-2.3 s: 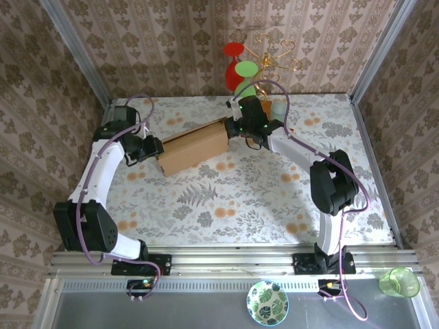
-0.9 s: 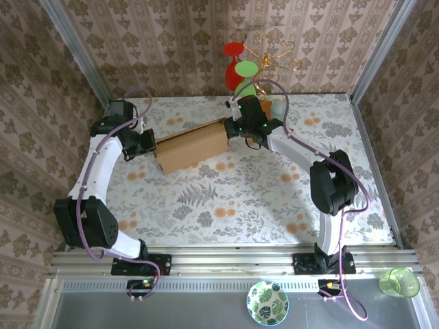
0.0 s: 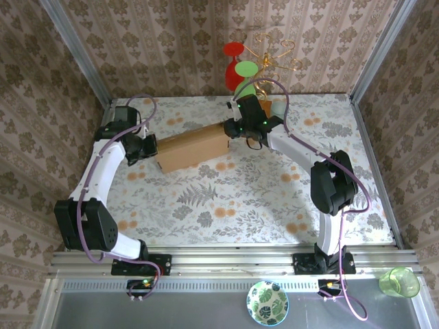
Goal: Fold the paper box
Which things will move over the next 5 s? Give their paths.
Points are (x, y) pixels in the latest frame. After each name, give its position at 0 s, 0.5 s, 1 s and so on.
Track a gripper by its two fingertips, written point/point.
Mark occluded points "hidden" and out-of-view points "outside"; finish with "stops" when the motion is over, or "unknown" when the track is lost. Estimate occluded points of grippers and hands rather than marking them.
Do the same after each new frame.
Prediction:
brown cardboard box: (193, 147) (192, 146) (192, 146) (192, 146) (192, 146) (191, 144) (190, 142) (189, 141) (191, 143) (199, 154) (203, 167)
robot's left gripper: (154, 152)/(154, 152) (154, 153)/(154, 153) (154, 153)/(154, 153) (154, 152)/(154, 152) (154, 152)/(155, 152) (152, 155)/(161, 151) (148, 150)/(155, 142) (151, 148)/(155, 142) (153, 145)/(154, 143) (163, 174)/(167, 169) (124, 163)/(143, 145)
robot's right gripper: (226, 127)/(231, 126) (227, 128)/(238, 128) (227, 112)/(239, 124) (224, 117)/(232, 131) (223, 122)/(229, 133) (224, 124)/(228, 132) (225, 125)/(227, 131) (224, 126)/(227, 130) (225, 125)/(228, 131) (242, 150)/(249, 157) (291, 132)/(315, 144)

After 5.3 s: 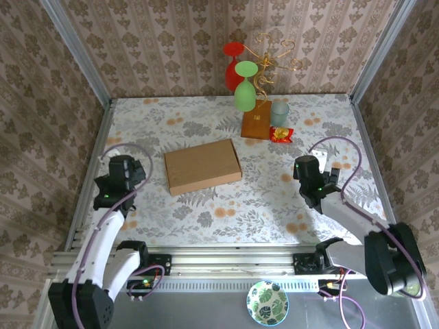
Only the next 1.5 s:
robot's left gripper: (106, 177)/(132, 166) (121, 171)/(145, 166) (127, 162)/(150, 159) (126, 160)/(150, 157)
robot's right gripper: (305, 164)/(331, 169) (297, 152)/(322, 153) stops

